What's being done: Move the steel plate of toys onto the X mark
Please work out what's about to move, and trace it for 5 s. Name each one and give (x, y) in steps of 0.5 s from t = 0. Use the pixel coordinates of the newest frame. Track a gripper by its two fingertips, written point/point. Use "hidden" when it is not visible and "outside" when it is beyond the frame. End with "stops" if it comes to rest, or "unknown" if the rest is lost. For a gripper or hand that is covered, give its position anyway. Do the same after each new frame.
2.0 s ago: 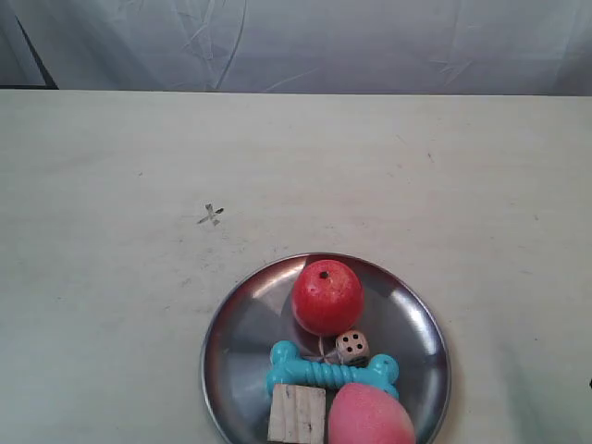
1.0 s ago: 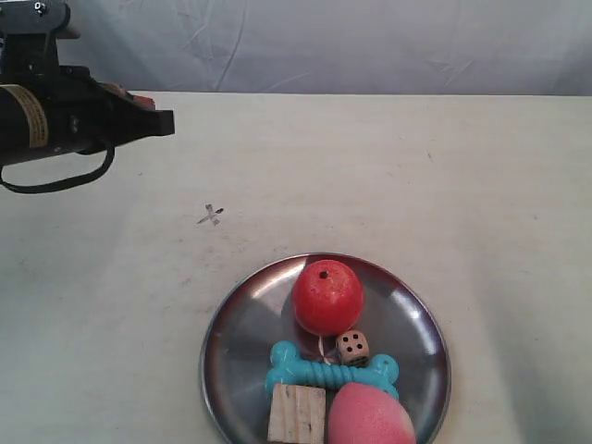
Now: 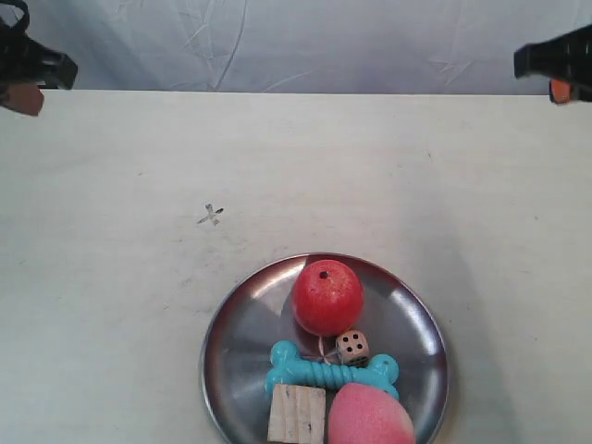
robot's left gripper: (36, 113)/(37, 113) (98, 175)/(98, 175) (169, 227)/(195, 226) (205, 247)/(226, 249) (224, 278)/(243, 285) (233, 290)/(252, 300) stops
robot's right gripper: (562, 108)/(562, 108) (548, 298)/(548, 298) (462, 364)/(499, 384) (434, 393)/(471, 433) (426, 372)/(462, 411) (427, 402)/(464, 442) (435, 395)/(470, 436) (423, 402)/outside (413, 406)/outside (408, 401)/(439, 441) (408, 408)/outside

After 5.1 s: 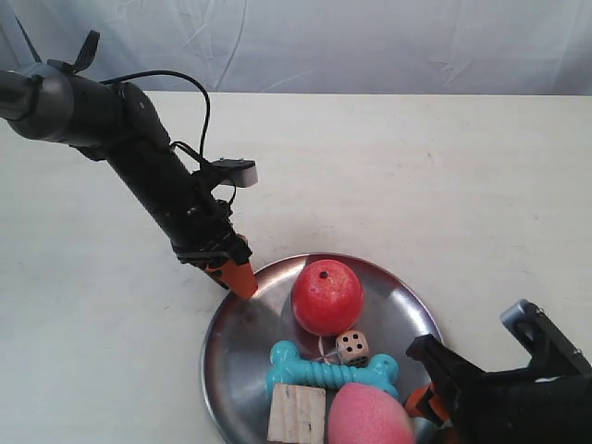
steel plate of toys: (326, 361) (324, 360) (322, 359) (310, 358) (299, 356) (292, 346) (285, 336) (278, 328) (261, 314) (237, 256) (226, 232)
robot's left gripper: (235, 287)/(254, 296) (238, 305)/(256, 313) (244, 307)/(247, 307) (236, 308)/(239, 309) (219, 306)/(224, 307) (211, 293)/(217, 295) (203, 285)/(209, 288) (200, 275)/(206, 277) (178, 274)/(185, 278) (143, 208)/(151, 213) (128, 225)/(140, 230)
robot's right gripper: (401, 400)/(432, 439) (389, 393)/(421, 429) (402, 406)/(418, 422) (401, 409)/(405, 413) (389, 401)/(392, 404) (383, 395)/(386, 398) (375, 376)/(378, 379) (369, 361)/(372, 364) (356, 340)/(358, 342) (321, 250)/(324, 252) (307, 234)/(311, 236)

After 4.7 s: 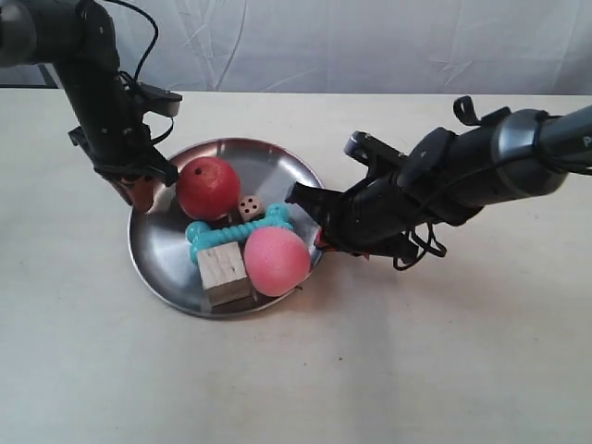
robot's left gripper: (141, 209)/(149, 213) (128, 225)/(140, 230) (130, 228)/(163, 235) (115, 198)/(151, 201) (88, 103)/(89, 103) (91, 118)/(91, 118) (94, 220)/(95, 221) (94, 220)/(95, 220) (94, 219)/(95, 220) (94, 219)/(95, 220) outside
robot's right gripper: (315, 238)/(318, 240) (308, 235)/(312, 236) (298, 238)/(321, 243) (322, 215)/(345, 221) (384, 138)/(385, 138) (488, 160)/(488, 160) (581, 146)/(581, 146) outside outside stops

